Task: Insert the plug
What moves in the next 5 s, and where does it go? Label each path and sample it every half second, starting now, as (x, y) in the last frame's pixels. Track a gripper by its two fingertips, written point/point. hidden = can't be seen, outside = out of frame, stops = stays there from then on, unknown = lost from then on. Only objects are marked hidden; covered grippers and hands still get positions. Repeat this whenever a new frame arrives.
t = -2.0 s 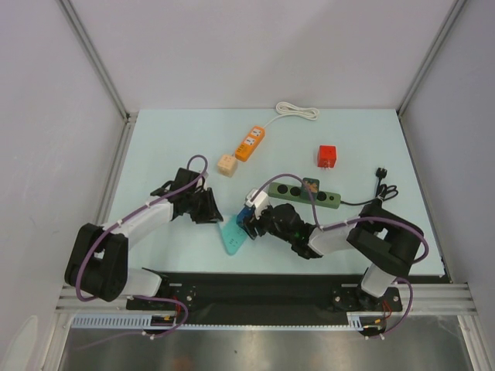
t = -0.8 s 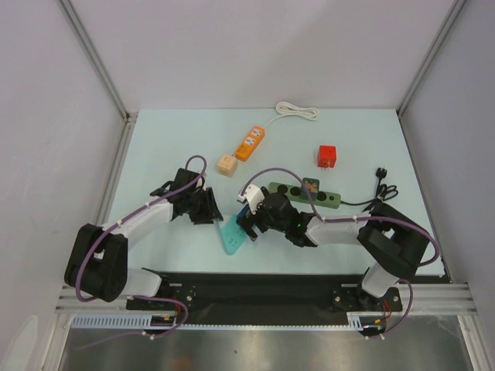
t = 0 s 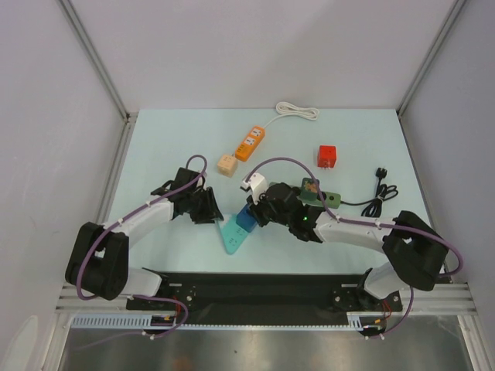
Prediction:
beige cube adapter: (227, 165) (227, 165) (227, 165) (227, 165) (228, 165) (233, 167) (237, 168) (249, 160) (239, 158) (211, 178) (198, 202)
robot's left gripper: (215, 221)/(223, 219) (213, 221)/(223, 218) (207, 201)/(226, 197) (210, 150)/(231, 149) (216, 154)/(235, 158) (220, 163)/(236, 166) (229, 167)/(242, 170) (246, 161)/(252, 174) (241, 151)/(251, 154) (194, 190)/(206, 180) (189, 215)/(199, 203)
robot's right gripper: (247, 211)/(247, 211) (253, 204)/(255, 202) (293, 137)/(317, 137) (292, 148)/(317, 148) (286, 147)/(312, 147) (286, 152)/(311, 151) (289, 165)/(312, 162) (297, 174)/(316, 161) (274, 189)/(293, 172) (273, 187)/(296, 173) (260, 206)/(281, 189)

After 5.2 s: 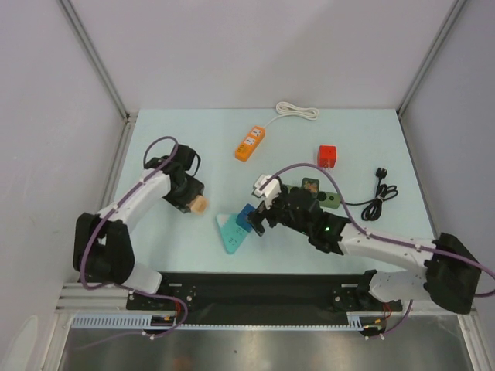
beige cube adapter: (197, 204) (197, 201) hidden hidden hidden hidden (202, 202) (202, 202) (220, 207) (250, 204) (257, 205)
robot's left gripper: (190, 209)/(199, 196) (190, 206)/(199, 191) (193, 213)/(201, 198) (193, 210)/(201, 196) (194, 208)/(202, 194) (195, 209)/(203, 195) (197, 210)/(207, 192) (199, 211)/(213, 188) (205, 203)/(221, 187) (223, 176)/(227, 172) (244, 191)/(239, 196)
robot's right gripper: (244, 216)/(261, 193) (211, 219)/(221, 191) (192, 216)/(200, 191) (192, 212)/(199, 190) (196, 211)/(206, 186) (203, 211)/(211, 190) (206, 210)/(212, 193) (209, 212)/(216, 194) (226, 221)/(233, 203) (248, 220)/(257, 200) (255, 221)/(264, 201)

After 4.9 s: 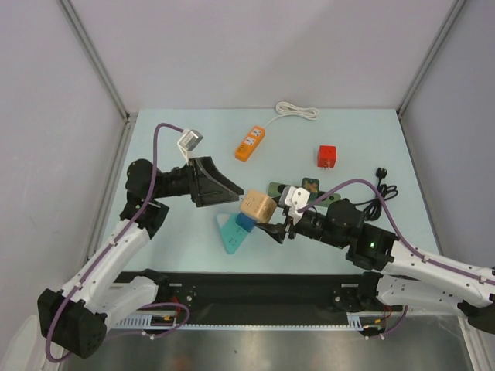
beige cube adapter: (258, 206) (256, 205) (253, 203) (252, 203) (253, 203) (251, 203) (241, 203) hidden hidden hidden hidden
robot's left gripper: (243, 190)/(239, 195) (246, 195)/(242, 199) (252, 199)/(245, 203) (252, 201)/(245, 201) (254, 202)/(246, 202) (255, 201)/(249, 199) (208, 166)/(217, 159) (188, 191)/(198, 181) (194, 202)/(199, 198) stops
robot's right gripper: (255, 222)/(264, 201) (253, 218)/(261, 197) (248, 219)/(256, 197) (247, 219)/(254, 196) (242, 220)/(252, 191) (244, 216)/(253, 192) (239, 215)/(252, 199) (232, 248)/(246, 236) stops

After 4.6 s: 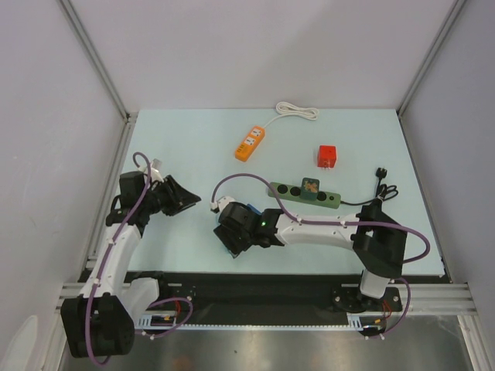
beige cube adapter: hidden hidden hidden hidden hidden hidden (231, 237) (232, 234) (233, 231) (232, 228) (230, 223)
teal triangular power strip: (234, 230) (234, 230) (234, 230) hidden hidden hidden hidden (236, 225) hidden hidden (241, 216)
robot's left gripper: (194, 202)/(199, 198) (195, 203)/(200, 199) (195, 205)/(200, 201) (195, 207)/(199, 203) (194, 208)/(199, 204) (194, 209)/(199, 205) (194, 209)/(199, 205) (194, 209)/(199, 205) (195, 208)/(199, 204) (201, 210)/(210, 204) (210, 210)/(215, 206)
robot's right gripper: (230, 249)/(243, 237) (230, 248)/(243, 237) (229, 247)/(242, 235) (228, 246)/(241, 234) (227, 246)/(240, 235) (230, 244)/(243, 232) (229, 242)/(246, 226) (227, 234)/(243, 219) (239, 233)/(239, 233) (239, 231)/(239, 231) (230, 216)/(230, 216)

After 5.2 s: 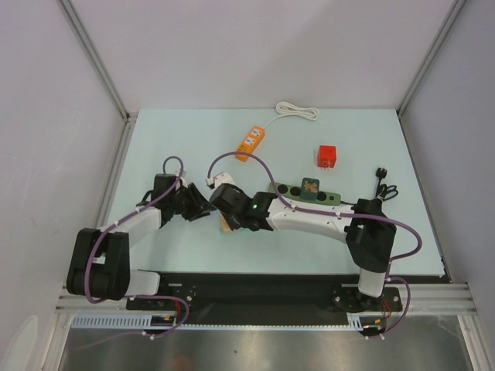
red cube adapter: (326, 156) (326, 156) (326, 156) (326, 156) (324, 155) (295, 136) (273, 145) (261, 167) (255, 172) (254, 174) (258, 165)
robot's left gripper: (210, 212)/(215, 208) (202, 200)/(211, 194) (198, 169)/(218, 168) (204, 169)/(226, 166) (209, 169)/(228, 167) (217, 160)/(232, 155) (238, 161)/(242, 159) (249, 174)/(249, 175) (255, 176)/(249, 176) (255, 175)/(249, 174) (258, 172)/(255, 170)
robot's right gripper: (233, 218)/(233, 218) (238, 201)/(241, 200) (297, 146)/(323, 147) (310, 149)/(334, 149) (319, 154)/(333, 153) (294, 136)/(309, 128) (266, 165)/(271, 144) (258, 183)/(258, 159) (255, 183)/(255, 158) (253, 185)/(253, 160) (255, 191)/(260, 155)

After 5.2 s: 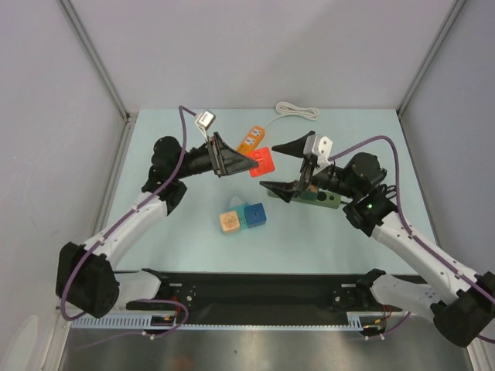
red cube adapter: (260, 162) (241, 156) (235, 157) (232, 155) (234, 160) (239, 161) (239, 161) (248, 153) (273, 129) (282, 127) (295, 125)
robot's left gripper: (256, 164)/(257, 162) (232, 159)/(242, 156) (225, 160)/(236, 157) (224, 160)/(234, 157) (227, 167)/(237, 163) (230, 168)/(238, 165) (231, 169)/(237, 164) (230, 172)/(239, 164) (221, 153)/(238, 145) (231, 139)/(249, 144) (236, 146)/(254, 153)
robot's right gripper: (260, 180)/(271, 148) (246, 170)/(269, 148) (233, 180)/(255, 160) (222, 173)/(245, 153) (224, 174)/(243, 153) (224, 173)/(242, 153) (223, 171)/(242, 152) (229, 166)/(244, 152) (267, 122)/(280, 113) (272, 132)/(283, 124) (284, 128)/(295, 121)

